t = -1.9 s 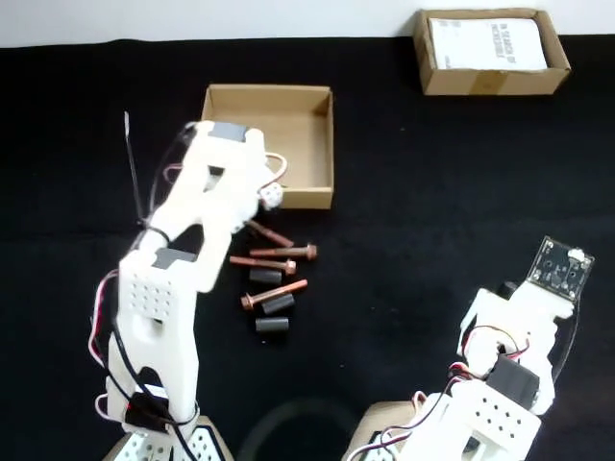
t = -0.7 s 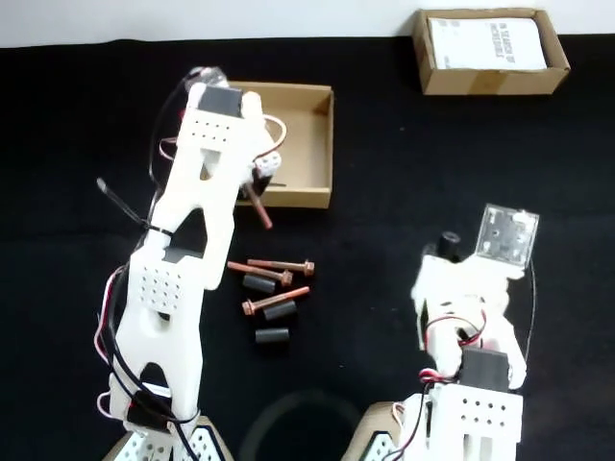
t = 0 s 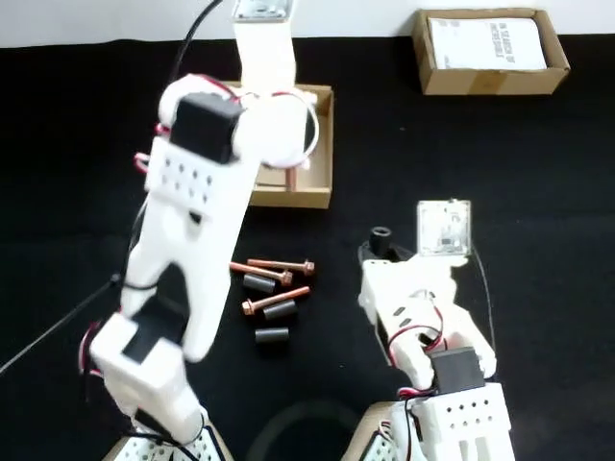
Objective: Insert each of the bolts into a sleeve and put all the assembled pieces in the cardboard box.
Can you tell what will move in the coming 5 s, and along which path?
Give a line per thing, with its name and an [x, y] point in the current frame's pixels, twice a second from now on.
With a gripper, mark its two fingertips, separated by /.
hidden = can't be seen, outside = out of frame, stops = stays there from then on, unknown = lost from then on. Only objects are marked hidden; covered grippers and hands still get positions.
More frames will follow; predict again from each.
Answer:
copper bolt: [291, 161] [302, 185] [317, 202] [327, 211] [333, 217] [353, 214] [373, 211] [370, 200] [330, 176] [291, 153] [277, 166]
black sleeve: [381, 243] [349, 251] [329, 256] [327, 257] [333, 251] [353, 234] [373, 217] [385, 206] hidden hidden hidden
left gripper: [284, 150]/[299, 150] [295, 174]/[311, 176] [309, 191]/[327, 196] [320, 201]/[338, 205] [313, 212]/[337, 220] [299, 224]/[340, 238] [286, 236]/[344, 256] [248, 251]/[309, 272] [172, 272]/[216, 286] [97, 294]/[122, 299] [86, 304]/[107, 305]
right gripper: [365, 243]/[392, 246] [335, 253]/[360, 252] [316, 259]/[340, 256] [314, 260]/[338, 257] [320, 253]/[344, 251] [339, 234]/[365, 234] [358, 214]/[385, 216] [355, 195]/[379, 195] [318, 177]/[335, 169] [282, 159]/[291, 143] [268, 173]/[274, 155]

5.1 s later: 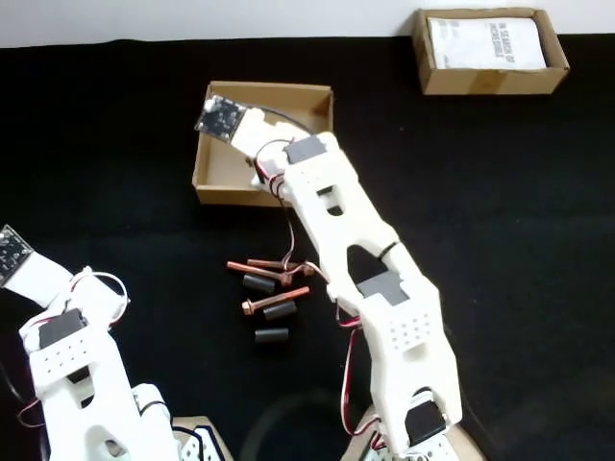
black sleeve: [272, 335] [272, 335] [272, 335] [272, 335] [272, 335] hidden hidden hidden hidden [367, 277] [454, 288]
left gripper: [86, 305]/[108, 305] [86, 305]/[108, 305] [86, 305]/[108, 305] [86, 305]/[108, 305] [86, 305]/[108, 305] [86, 305]/[108, 305] [86, 305]/[108, 305] [86, 305]/[108, 305] [92, 305]/[113, 305] [136, 277]/[164, 275] [213, 271]/[227, 293]
right gripper: [266, 178]/[272, 159] [267, 192]/[275, 159] [269, 197]/[278, 166] [269, 230]/[280, 201] [271, 335]/[283, 307] [269, 349]/[277, 320] [270, 337]/[277, 315] [275, 322]/[283, 304] [289, 289]/[306, 274] [355, 285]/[380, 274] [437, 290]/[465, 293]

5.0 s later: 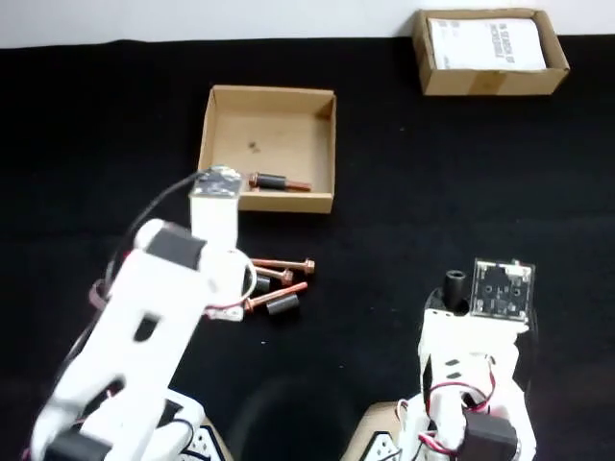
copper bolt: [274, 296] hidden hidden hidden [262, 241] stops
copper bolt: [282, 264] hidden hidden hidden [277, 210] stops
copper bolt: [260, 271] hidden hidden hidden [253, 217] hidden hidden hidden hidden [253, 217] [252, 214]
black sleeve: [454, 288] [467, 286] [480, 283] [474, 281] [468, 279] [452, 278] [431, 278] [425, 278] stops
black sleeve: [283, 304] hidden hidden hidden [296, 238] stops
left gripper: [213, 271]/[227, 293] [241, 267]/[253, 299] [269, 264]/[279, 305] [261, 244]/[271, 278] [252, 223]/[264, 251] [249, 216]/[261, 238] [248, 217]/[261, 236] [252, 214]/[265, 230] [253, 214]/[266, 229] [253, 214]/[265, 232] [247, 216]/[256, 235]
right gripper: [437, 290]/[465, 293] [452, 286]/[479, 291] [467, 282]/[492, 288] [461, 281]/[486, 286] [454, 279]/[480, 283] [440, 279]/[465, 281] [420, 279]/[444, 278] [415, 279]/[439, 278] stops

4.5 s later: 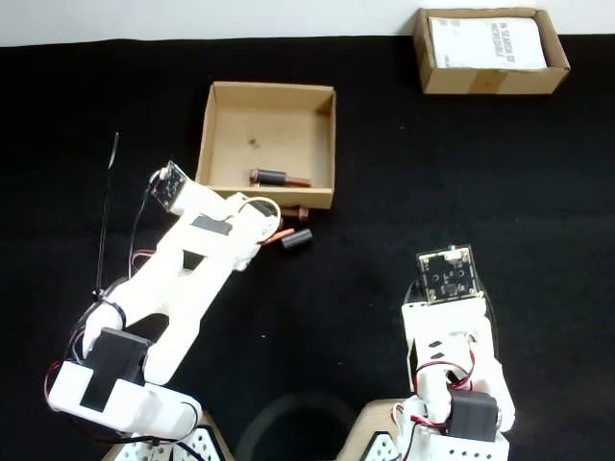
copper bolt: [262, 241] [261, 238] [260, 234] [258, 231] [255, 228] [253, 231] [253, 231] [249, 244] [238, 227] [201, 235] [231, 223]
black sleeve: [425, 279] [424, 279] [423, 280] [422, 281] [420, 283] [418, 285] [418, 285] [418, 285] [412, 271] [368, 265] [328, 259]
black sleeve: [296, 238] [296, 238] [296, 238] [296, 238] [296, 238] [296, 238] [296, 238] [305, 247] stops
left gripper: [253, 214]/[265, 232] [247, 216]/[256, 235] [241, 218]/[247, 238] [236, 219]/[239, 240] [231, 218]/[235, 242] [221, 203]/[230, 217] [225, 216]/[228, 236] [230, 238]/[238, 230] [219, 212]/[232, 203] [188, 213]/[205, 210] [215, 204]/[236, 205]
right gripper: [415, 279]/[438, 279] [414, 281]/[438, 279] [413, 282]/[437, 280] [412, 284]/[436, 281] [409, 287]/[433, 283] [407, 290]/[431, 284] [406, 290]/[430, 284] [406, 288]/[430, 284] [397, 276]/[425, 274] [354, 269]/[380, 267] [315, 264]/[340, 258]

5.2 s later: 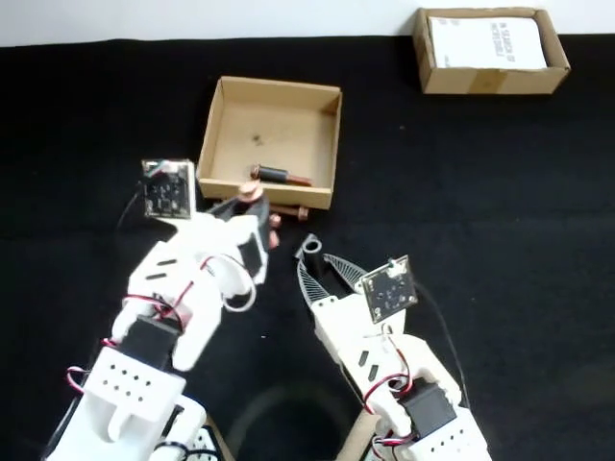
copper bolt: [260, 213] [276, 209] [291, 205] [304, 203] [304, 209] [305, 224] [343, 223] [382, 221] [383, 191] [345, 151] [324, 134]
black sleeve: [313, 256] [313, 254] [313, 251] [313, 249] [313, 249] [313, 252] [349, 238] [384, 225] [383, 189] hidden hidden
left gripper: [241, 198]/[263, 199] [257, 192]/[280, 195] [273, 186]/[297, 192] [285, 182]/[310, 190] [283, 191]/[309, 197] [284, 205]/[310, 210] [244, 229]/[270, 232] [204, 254]/[230, 254] [167, 255]/[186, 255] [138, 245]/[152, 246] [126, 241]/[140, 244]
right gripper: [300, 261]/[325, 255] [300, 260]/[324, 251] [300, 258]/[324, 248] [300, 256]/[324, 246] [300, 256]/[324, 246] [300, 259]/[323, 248] [334, 241]/[359, 236] [368, 223]/[395, 225] [367, 188]/[395, 188] [331, 153]/[354, 145] [307, 141]/[327, 131]

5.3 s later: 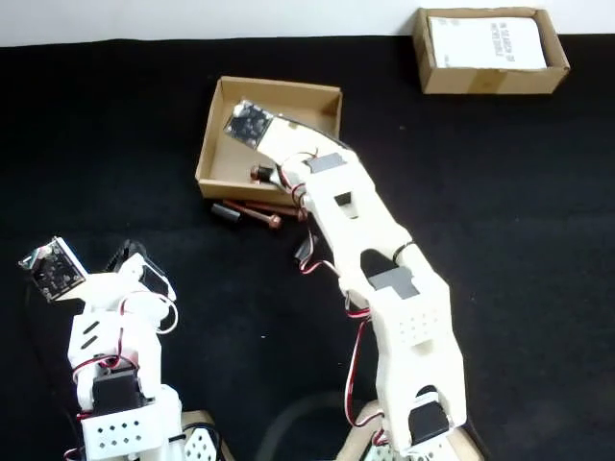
black sleeve: [306, 248] [306, 248] [306, 248] [306, 248] [306, 248] hidden hidden [501, 266] [546, 285] [591, 303] [591, 303]
left gripper: [126, 241]/[140, 244] [126, 241]/[140, 244] [126, 241]/[140, 244] [126, 241]/[140, 244] [126, 242]/[141, 244] [138, 248]/[152, 250] [162, 247]/[178, 248] [186, 246]/[204, 246] [222, 227]/[222, 237] [255, 209]/[235, 230] [254, 205]/[238, 222]
right gripper: [300, 149]/[319, 139] [300, 151]/[330, 136] [297, 199]/[331, 189] [293, 240]/[326, 237] [295, 244]/[317, 249] [316, 225]/[338, 230] [392, 241]/[417, 249] [468, 256]/[495, 269] [534, 275]/[555, 292] [584, 290]/[600, 312] [584, 290]/[600, 312]

